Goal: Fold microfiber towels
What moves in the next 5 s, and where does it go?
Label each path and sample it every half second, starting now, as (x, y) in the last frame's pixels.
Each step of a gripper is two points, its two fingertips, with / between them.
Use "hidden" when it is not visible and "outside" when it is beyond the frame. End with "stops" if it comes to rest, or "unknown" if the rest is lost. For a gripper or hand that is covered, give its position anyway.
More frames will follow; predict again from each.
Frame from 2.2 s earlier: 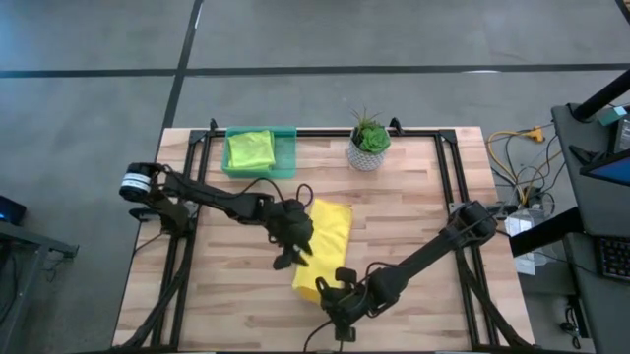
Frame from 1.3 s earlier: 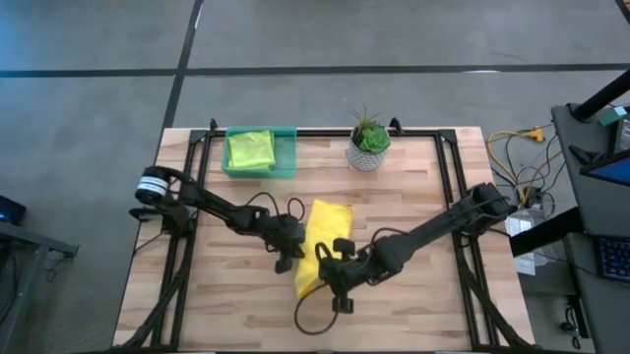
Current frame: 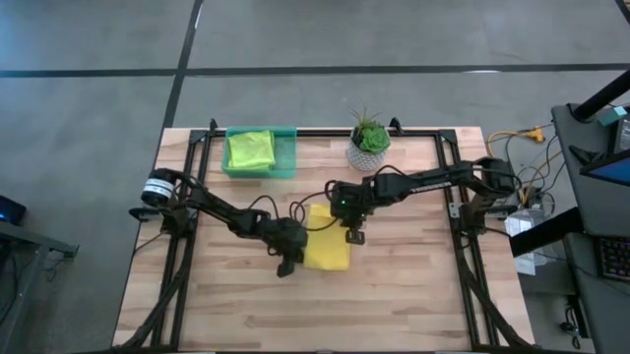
yellow microfiber towel: (328, 237) (329, 234) (329, 234) (327, 234) (326, 234) (326, 234) (326, 232) (326, 229) (326, 225) (314, 211) (301, 188)
robot's left gripper: (307, 261)/(307, 261) (308, 261)/(308, 261) (308, 261)/(308, 261) (308, 253)/(308, 257) (299, 238)/(299, 246) (310, 258)/(307, 268) (314, 259)/(312, 268) (301, 246)/(301, 251) (306, 243)/(306, 243) (306, 221)/(306, 221) (295, 176)/(295, 176)
robot's right gripper: (342, 225)/(342, 225) (342, 216)/(342, 216) (341, 215)/(341, 213) (339, 200)/(341, 193) (344, 227)/(346, 220) (351, 253)/(353, 248) (354, 255)/(356, 250) (359, 253)/(360, 248) (362, 256)/(362, 250) stops

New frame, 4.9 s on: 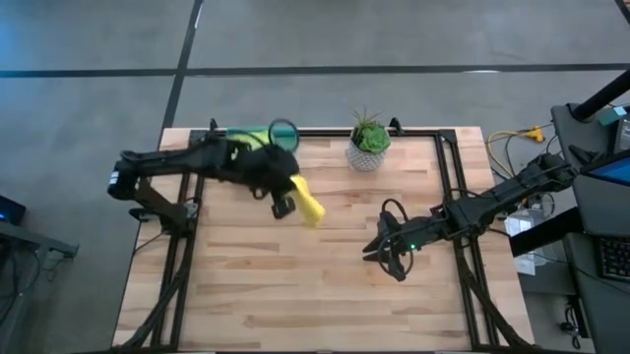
yellow microfiber towel: (305, 200) (283, 141) (247, 91) (256, 116) (257, 124) (252, 136) (252, 142) (250, 146) (248, 154) (246, 161) (244, 168)
teal plastic tray: (259, 152) (259, 152) (259, 152) (259, 152) (259, 152) (259, 153) (258, 156) (257, 159) (255, 162) (253, 169) (250, 176)
lime green microfiber towel: (251, 150) (251, 150) (251, 150) (251, 150) (251, 150) (251, 151) (251, 155) (250, 158) (248, 161) (245, 168) (242, 176)
robot's left gripper: (297, 187)/(297, 187) (272, 124)/(272, 124) (236, 81)/(236, 81) (248, 118)/(248, 118) (242, 122)/(242, 122) (239, 149)/(239, 149) (244, 162)/(244, 162) (240, 164)/(240, 164) (239, 174)/(239, 174) (238, 185)/(238, 185) (233, 194)/(233, 194)
robot's right gripper: (363, 258)/(363, 252) (359, 244)/(360, 238) (355, 215)/(357, 210) (355, 216)/(357, 211) (355, 218)/(357, 214) (355, 221)/(357, 217) (356, 226)/(357, 221) stops

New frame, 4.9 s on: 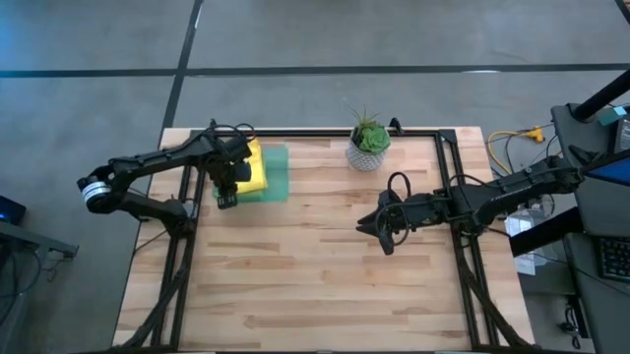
yellow microfiber towel: (244, 166) (242, 173) (238, 175) (237, 176) (238, 176) (239, 176) (239, 175) (239, 175) (239, 174) (242, 173) (271, 172)
teal plastic tray: (251, 174) (248, 181) (248, 181) (248, 181) (248, 181) (248, 181) (248, 181) (248, 181) (248, 181) (250, 181) (279, 181)
lime green microfiber towel: (243, 174) (240, 181) (240, 181) (240, 181) (240, 181) (240, 181) (240, 181) (240, 181) (240, 181) (242, 181) (270, 181)
robot's left gripper: (234, 192)/(234, 192) (236, 187)/(236, 194) (252, 160)/(253, 164) (248, 157)/(248, 157) (246, 157)/(246, 157) (253, 152)/(254, 155) (246, 161)/(248, 164) (247, 155)/(247, 155) (221, 171)/(221, 171) (208, 176)/(208, 176) (238, 169)/(238, 169)
robot's right gripper: (357, 228)/(358, 222) (357, 228)/(358, 222) (357, 228)/(358, 223) (358, 230)/(359, 225) (358, 229)/(359, 224) (358, 230)/(359, 225) (358, 230)/(359, 225) (358, 229)/(359, 224) (346, 220)/(347, 215) (337, 216)/(338, 211) (343, 217)/(344, 212)

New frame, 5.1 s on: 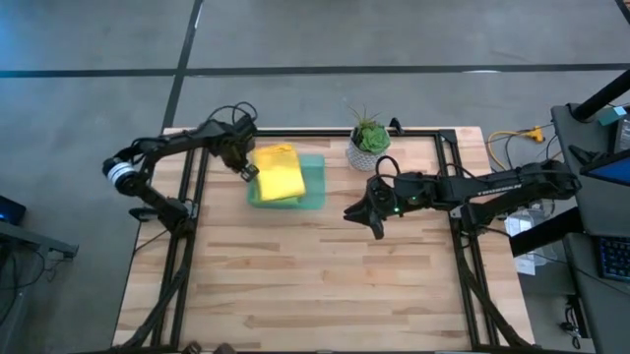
yellow microfiber towel: (279, 172) (279, 172) (279, 172) (279, 172) (279, 172) (279, 166) (280, 161) stops
teal plastic tray: (286, 181) (286, 181) (286, 181) (286, 181) (286, 181) (288, 174) (289, 169) stops
lime green microfiber towel: (277, 181) (277, 181) (277, 181) (277, 181) (277, 181) (278, 174) (279, 169) (280, 167) (280, 167) (280, 167) hidden
robot's left gripper: (239, 167)/(239, 167) (249, 162)/(249, 162) (254, 127)/(254, 127) (255, 172)/(255, 172) (292, 226)/(292, 226) (298, 219)/(298, 219) (301, 201)/(301, 201) (304, 205)/(304, 205) (308, 193)/(308, 193) (310, 188)/(310, 188) (314, 187)/(314, 187)
robot's right gripper: (344, 217)/(344, 212) (355, 206)/(355, 201) (374, 135)/(373, 133) (407, 152)/(407, 152) (393, 159)/(393, 159) (407, 154)/(407, 154) (406, 154)/(406, 154) (403, 155)/(403, 155) (406, 162)/(406, 162) (406, 168)/(406, 168) (407, 172)/(407, 172)

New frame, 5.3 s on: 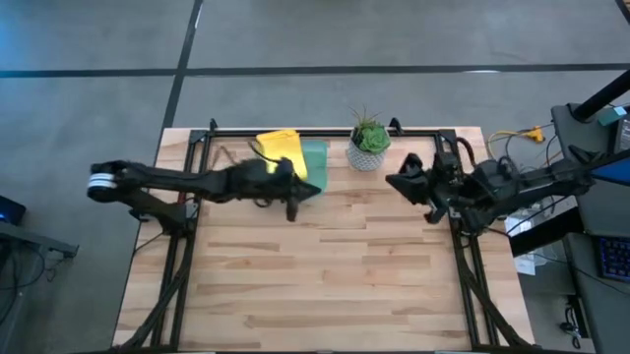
robot's left gripper: (321, 188)/(321, 188) (253, 147)/(253, 147) (219, 155)/(219, 155) (231, 166)/(231, 166) (244, 183)/(244, 183) (244, 182)/(244, 182) (248, 186)/(248, 186) (251, 189)/(251, 189) stops
robot's right gripper: (388, 176)/(388, 176) (488, 113)/(488, 112) (491, 124)/(491, 124) (463, 145)/(463, 145) (437, 165)/(437, 165) (412, 179)/(412, 179) (401, 193)/(401, 193) stops

